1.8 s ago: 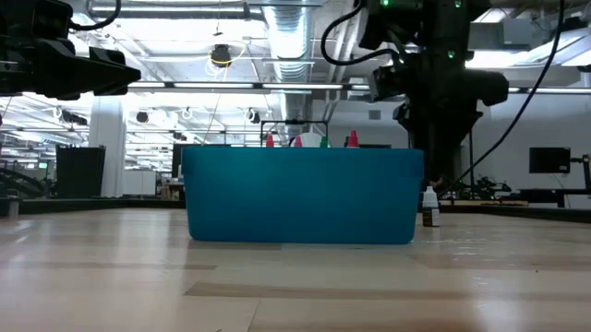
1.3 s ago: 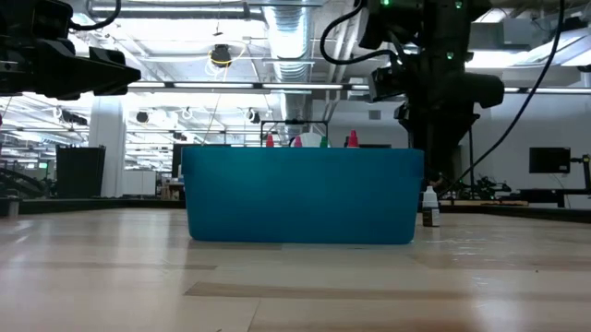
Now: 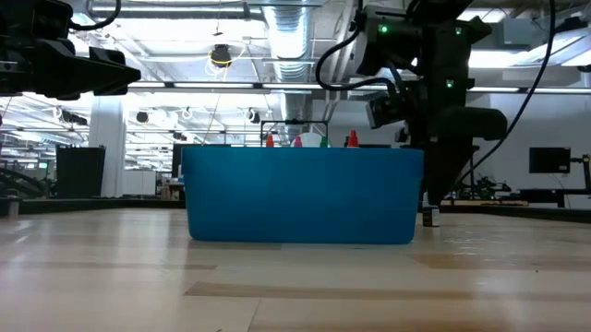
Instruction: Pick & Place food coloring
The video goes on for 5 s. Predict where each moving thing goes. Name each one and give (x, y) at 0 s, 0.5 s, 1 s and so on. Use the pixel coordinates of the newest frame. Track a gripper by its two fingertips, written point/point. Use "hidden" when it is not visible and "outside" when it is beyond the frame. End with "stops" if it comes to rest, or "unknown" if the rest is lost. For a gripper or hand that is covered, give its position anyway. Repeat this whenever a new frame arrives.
small white-capped food coloring bottle with brown label: (430, 207) (430, 207) (431, 202) (432, 158) (419, 115) (391, 118) (367, 140) (352, 153) hidden hidden hidden
robot's right gripper: (431, 203)/(423, 200) (431, 202)/(427, 201) (432, 200)/(429, 199) (437, 156)/(434, 157) (427, 95)/(424, 99) (393, 86)/(389, 90) (353, 110)/(351, 114) (351, 155)/(348, 156) (358, 189)/(356, 189) (356, 193)/(354, 193) (358, 170)/(353, 172)

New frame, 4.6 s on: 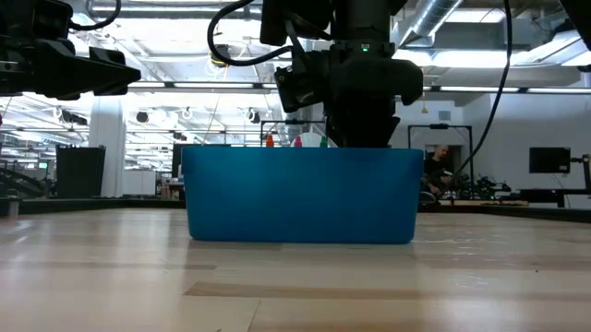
robot's right gripper: (357, 193)/(353, 192) (362, 151)/(357, 155) (433, 87)/(434, 96) (526, 25)/(530, 37) outside outside outside outside outside outside outside

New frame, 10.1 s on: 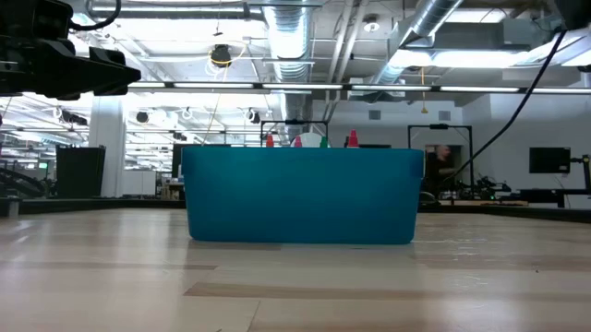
small food coloring bottle with green label: hidden (547, 97) (394, 74) (333, 84) (335, 112) (346, 150) hidden hidden hidden hidden hidden
robot's right gripper: outside (569, 87)/(551, 96) (402, 62)/(395, 68) (335, 79)/(333, 82) (332, 109)/(331, 111) (348, 139)/(348, 141) (357, 167)/(357, 167) (358, 180)/(358, 180) (357, 180)/(356, 179) (357, 180)/(356, 179) (375, 133)/(375, 137)

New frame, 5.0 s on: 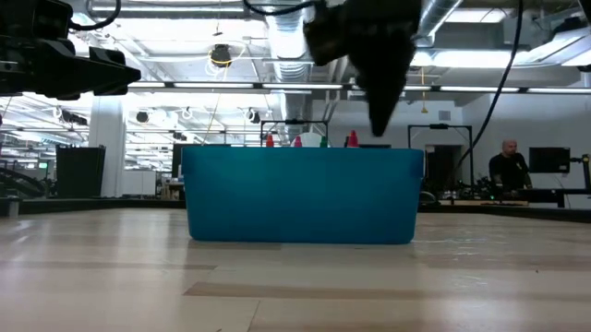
robot's right gripper: (375, 133)/(375, 137) (447, 62)/(445, 75) outside outside outside outside outside outside outside outside outside

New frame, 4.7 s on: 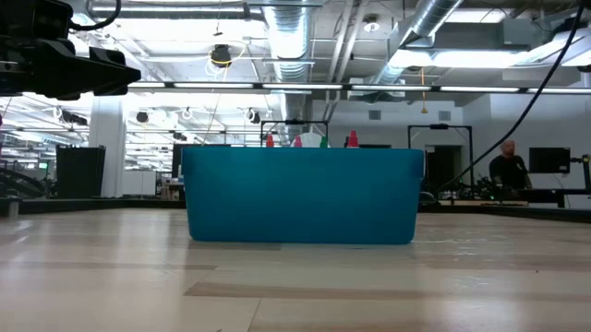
small dark food coloring bottle: hidden hidden (555, 96) (485, 86) (420, 77) (376, 72) (354, 102) (336, 126) hidden hidden hidden
robot's right gripper: outside outside (586, 93)/(580, 106) (488, 81)/(483, 91) (425, 76)/(422, 83) (378, 63)/(374, 68) (350, 86)/(346, 90) (338, 135)/(336, 137) (350, 159)/(347, 160) (365, 167)/(361, 168) (389, 179)/(384, 179)

